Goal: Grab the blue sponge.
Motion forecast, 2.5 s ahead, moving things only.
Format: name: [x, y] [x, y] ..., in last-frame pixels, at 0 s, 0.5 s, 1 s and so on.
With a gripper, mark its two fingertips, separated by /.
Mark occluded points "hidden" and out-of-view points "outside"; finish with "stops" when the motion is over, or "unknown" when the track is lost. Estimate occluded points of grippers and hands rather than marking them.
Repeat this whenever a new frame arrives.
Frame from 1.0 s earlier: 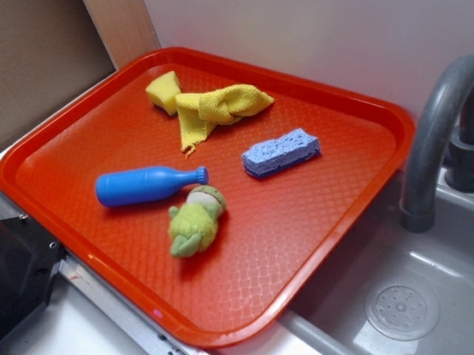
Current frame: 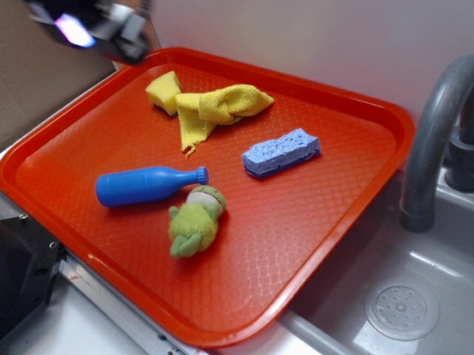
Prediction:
blue sponge: [281, 153] [281, 153] [281, 153] [271, 146] [221, 100] [170, 55]
robot's right gripper: [92, 42]/[134, 53] [211, 102]/[248, 119] [261, 137]/[294, 160] [279, 148]/[306, 172] [268, 149]/[291, 171] [186, 63]/[211, 81]

